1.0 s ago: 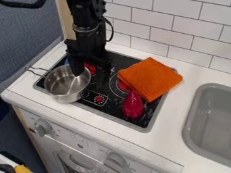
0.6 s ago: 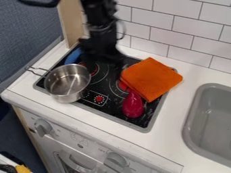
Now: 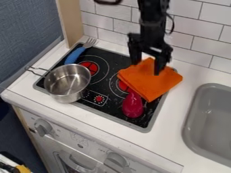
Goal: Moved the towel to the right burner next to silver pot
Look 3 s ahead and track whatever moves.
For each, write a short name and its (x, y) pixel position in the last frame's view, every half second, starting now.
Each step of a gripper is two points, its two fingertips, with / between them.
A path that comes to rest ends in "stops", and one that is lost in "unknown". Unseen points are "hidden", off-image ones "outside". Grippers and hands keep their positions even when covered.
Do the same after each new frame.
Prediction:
orange towel: (150, 79) (150, 79) (137, 73) (112, 67) (102, 65) stops
black robot gripper: (135, 65)/(157, 75) (136, 73)/(155, 84) (122, 69)/(141, 79) (98, 65)/(117, 72) (87, 62)/(106, 70) (84, 54)/(103, 61) (83, 56)/(104, 63)

